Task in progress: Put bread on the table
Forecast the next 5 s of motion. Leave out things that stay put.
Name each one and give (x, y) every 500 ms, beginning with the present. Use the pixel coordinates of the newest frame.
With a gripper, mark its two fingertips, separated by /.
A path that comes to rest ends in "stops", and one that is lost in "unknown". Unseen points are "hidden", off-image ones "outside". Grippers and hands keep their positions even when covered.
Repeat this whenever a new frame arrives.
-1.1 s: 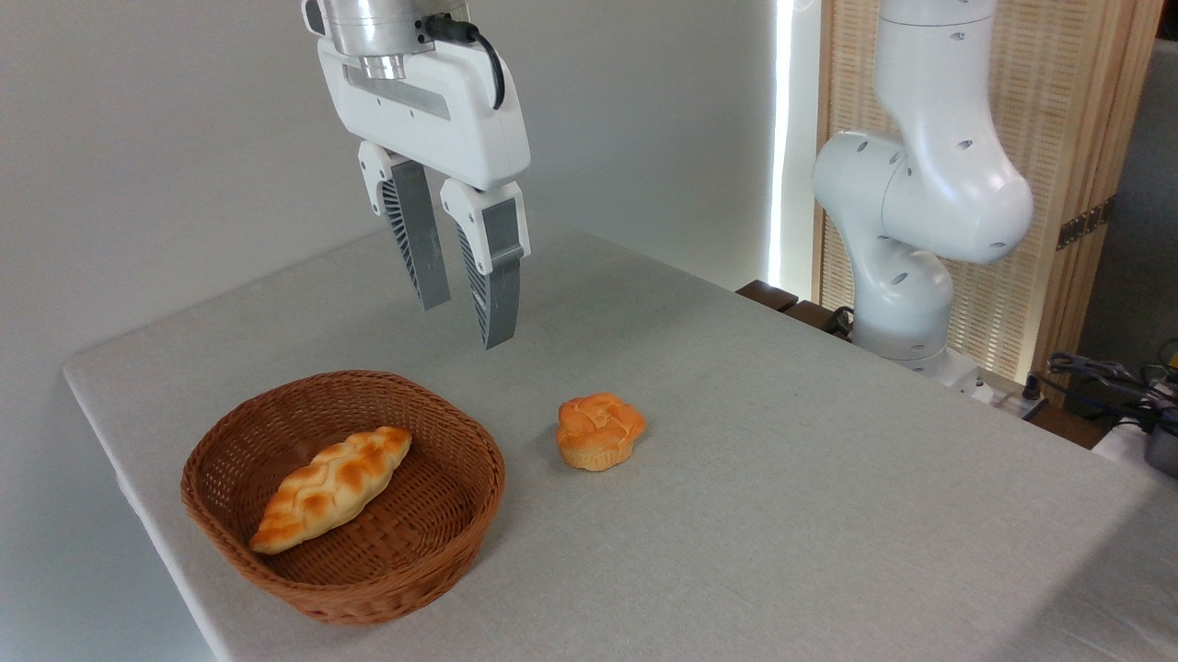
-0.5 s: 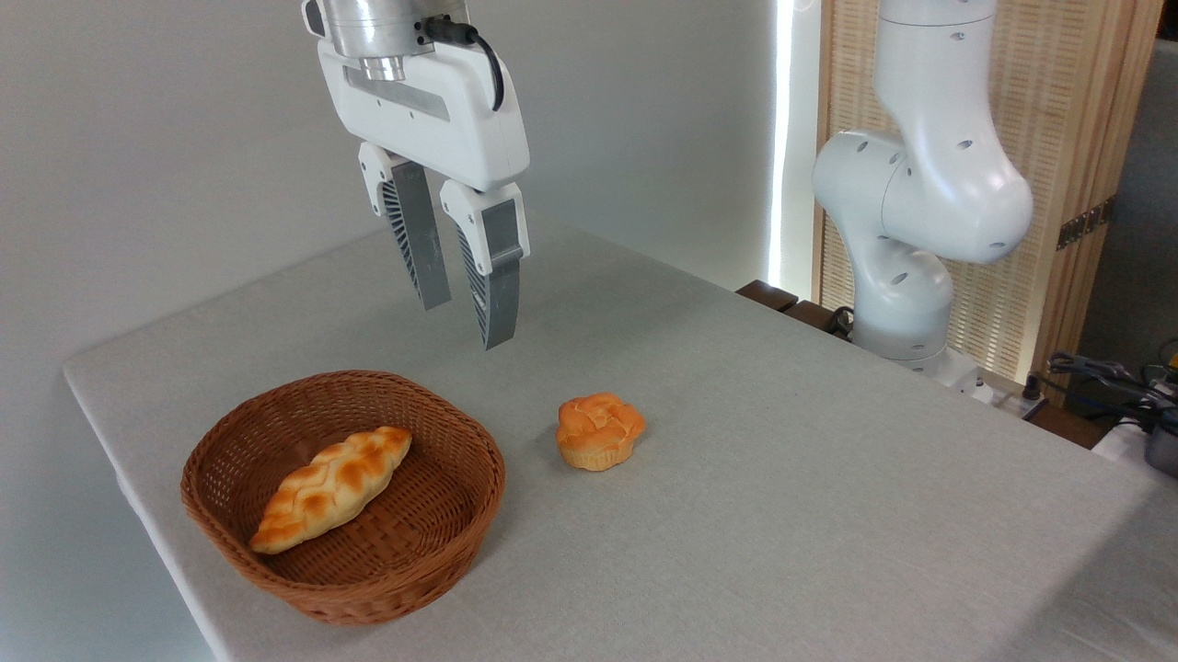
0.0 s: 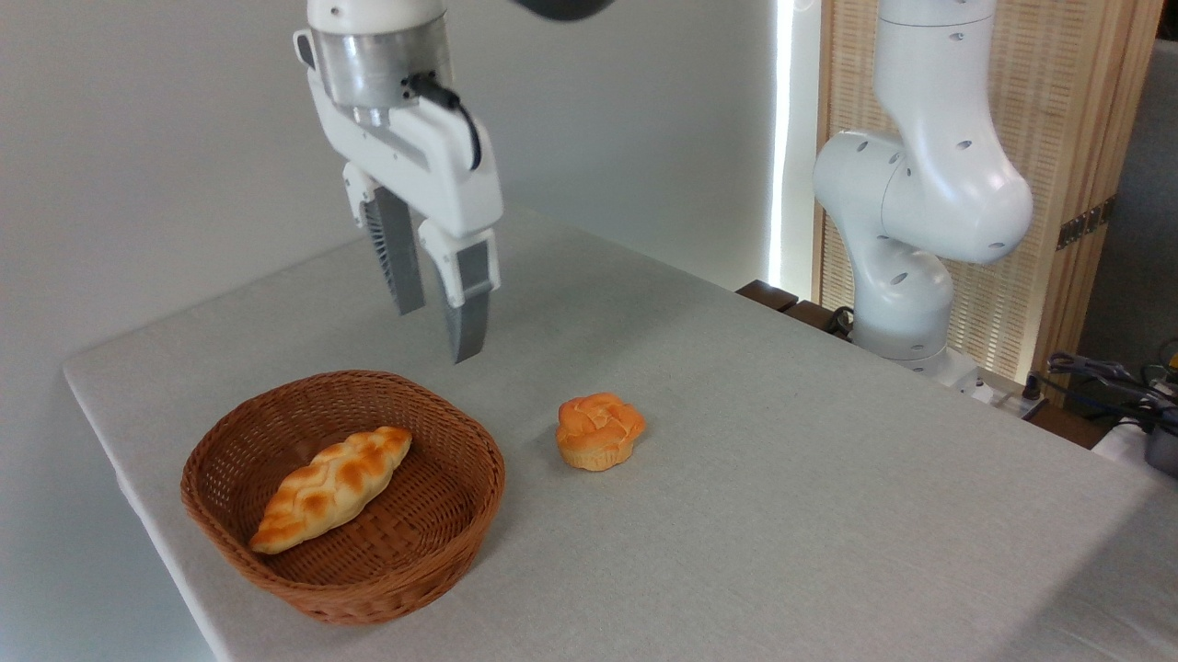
long braided bread: (331, 489) (331, 489) (331, 489) (330, 489) (329, 489) (327, 489) (328, 475) (361, 412) (488, 349) (521, 366) (526, 380)
white gripper with gray fingers: (412, 311)/(468, 359) (341, 383)/(392, 432) (330, 417)/(384, 466) (328, 436)/(379, 483) (331, 445)/(376, 487) (334, 454)/(371, 488) (339, 446)/(363, 463) (373, 382)/(394, 396) (496, 324)/(512, 337) (519, 336)/(541, 355) (475, 306)/(511, 345)

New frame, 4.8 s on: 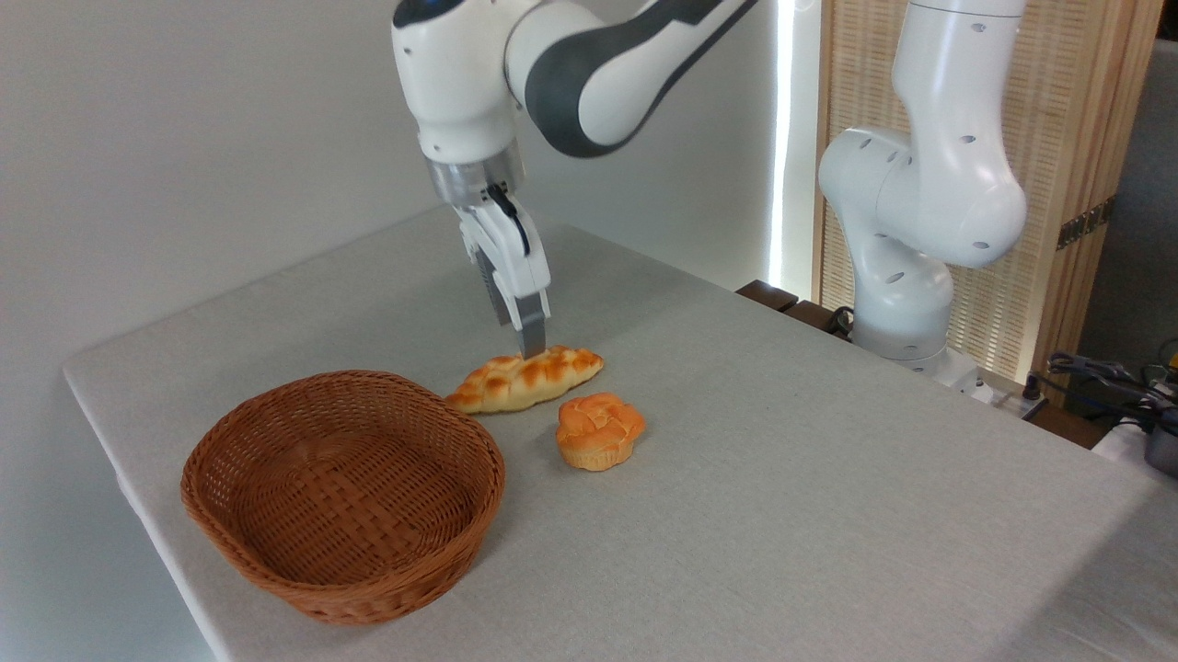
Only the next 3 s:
white gripper with gray fingers: (506, 322)/(534, 355) (429, 281)/(477, 331) (412, 284)/(468, 333) (418, 276)/(472, 321) (424, 284)/(480, 327) (433, 293)/(488, 334) (431, 297)/(491, 335)

